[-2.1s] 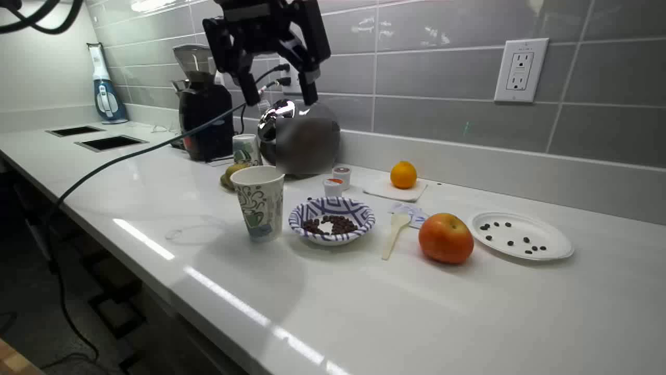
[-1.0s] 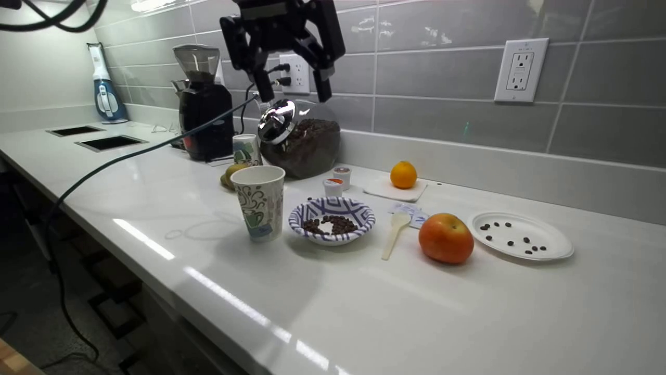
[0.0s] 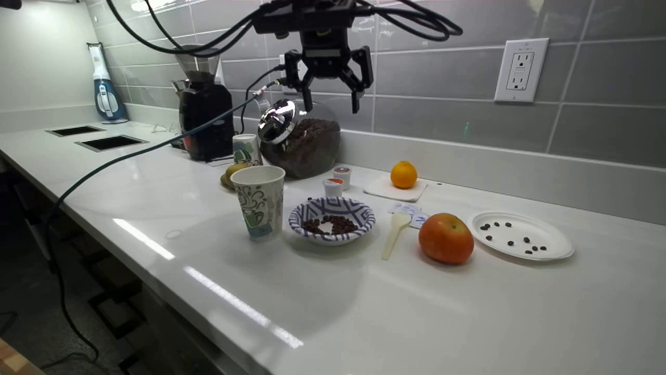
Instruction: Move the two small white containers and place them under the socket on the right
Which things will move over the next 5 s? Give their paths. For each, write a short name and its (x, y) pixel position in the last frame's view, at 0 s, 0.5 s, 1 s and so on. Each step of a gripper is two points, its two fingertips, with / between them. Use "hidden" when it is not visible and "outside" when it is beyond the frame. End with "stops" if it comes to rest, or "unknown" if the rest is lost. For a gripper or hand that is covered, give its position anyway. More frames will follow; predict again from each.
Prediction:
white coffee pod with dark lid: (341, 178) (341, 178) (341, 178) (341, 178) (341, 178) (341, 178) (341, 178) (341, 177) (349, 167) (364, 154) (367, 155)
gripper: (355, 112)/(312, 111) (352, 134)/(315, 129) (352, 141)/(315, 135) (355, 156)/(321, 152) (356, 160)/(329, 157) (355, 167)/(329, 164) (354, 172)/(331, 169) (352, 173)/(334, 171) (350, 159)/(332, 156) (376, 150)/(357, 145) (373, 153)/(354, 147)

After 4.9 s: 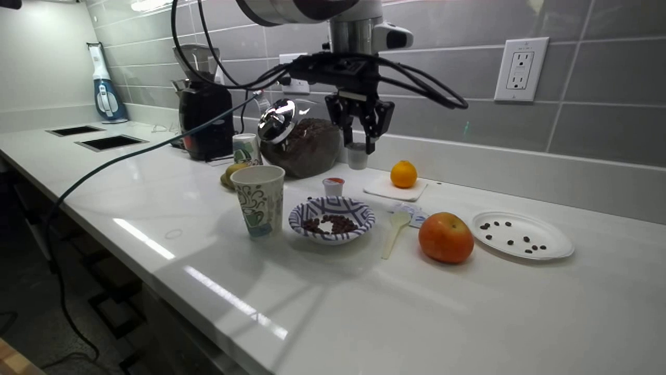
white coffee pod with dark lid: (357, 156) (430, 144) (484, 152) (533, 161) (522, 174) (512, 186) (503, 195) stops
gripper: (370, 153)/(350, 147) (444, 140)/(420, 134) (512, 137)/(482, 131) (555, 158)/(523, 150) (533, 174)/(505, 166) (521, 192)/(495, 183) (528, 174)/(481, 162) (435, 156)/(399, 144) (369, 157)/(345, 145) (365, 160)/(339, 148) (354, 174)/(327, 163)

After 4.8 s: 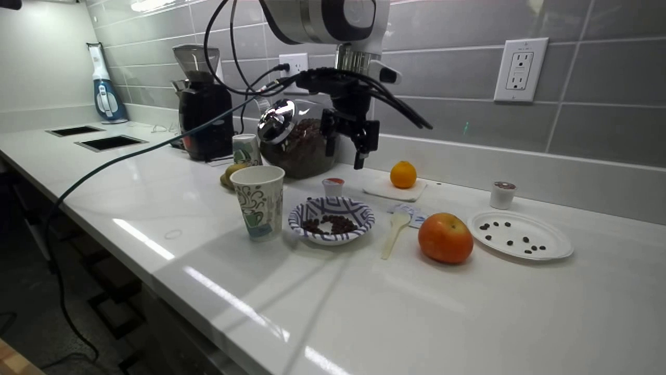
white coffee pod with red lid: (333, 190) (333, 190) (331, 189) (328, 189) (347, 168) (361, 156) (458, 156) (523, 159) (557, 158) (571, 162) (566, 174)
gripper: (358, 169)/(331, 157) (353, 181)/(325, 170) (345, 187)/(323, 179) (335, 192)/(319, 185) (352, 172)/(336, 166) (371, 158)/(354, 150) (451, 157)/(428, 149) (562, 165)/(526, 157) (568, 161)/(530, 155) (609, 159)/(564, 156) (587, 175)/(549, 172)

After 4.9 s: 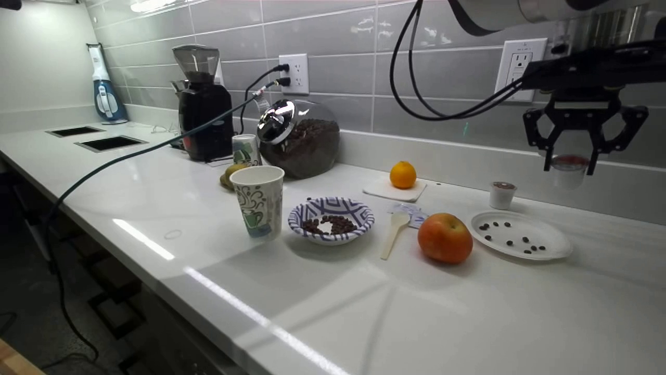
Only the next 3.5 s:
white coffee pod with red lid: (568, 172) (549, 185) (545, 190) (542, 196) (539, 205) stops
gripper: (591, 173)/(552, 170) (567, 189)/(534, 184) (565, 191)/(533, 185) (560, 198)/(528, 191) (576, 172)/(519, 163) (547, 137)/(497, 129) (541, 119)/(497, 112) (522, 122)/(486, 112)

